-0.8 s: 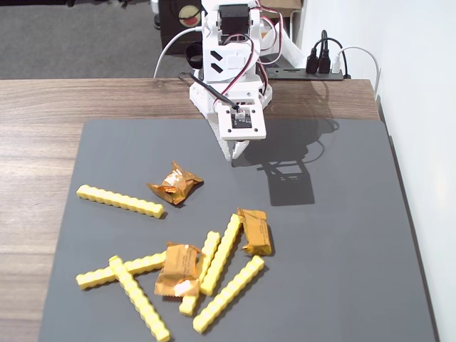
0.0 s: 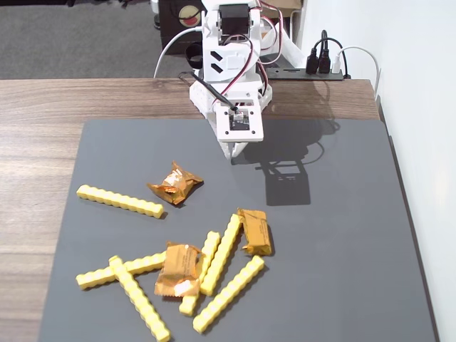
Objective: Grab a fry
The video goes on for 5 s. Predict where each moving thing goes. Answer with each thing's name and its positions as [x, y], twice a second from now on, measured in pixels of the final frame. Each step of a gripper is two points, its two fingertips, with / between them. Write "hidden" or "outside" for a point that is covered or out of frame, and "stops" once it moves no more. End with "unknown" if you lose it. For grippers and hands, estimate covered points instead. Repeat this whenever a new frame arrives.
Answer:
yellow crinkle fry: [120, 201] [120, 201] [120, 201] [120, 201] [120, 201] [120, 201] [120, 201] [121, 200] [121, 200] [121, 200] [142, 200]
gripper: [230, 157]/[230, 157] [223, 147]/[223, 147] [197, 141]/[197, 141] [157, 139]/[157, 139] [140, 166]/[140, 166] [149, 191]/[142, 207] [161, 201]/[155, 216] [159, 203]/[154, 219] [158, 203]/[157, 208] [159, 200]/[158, 205] [175, 187]/[177, 191]

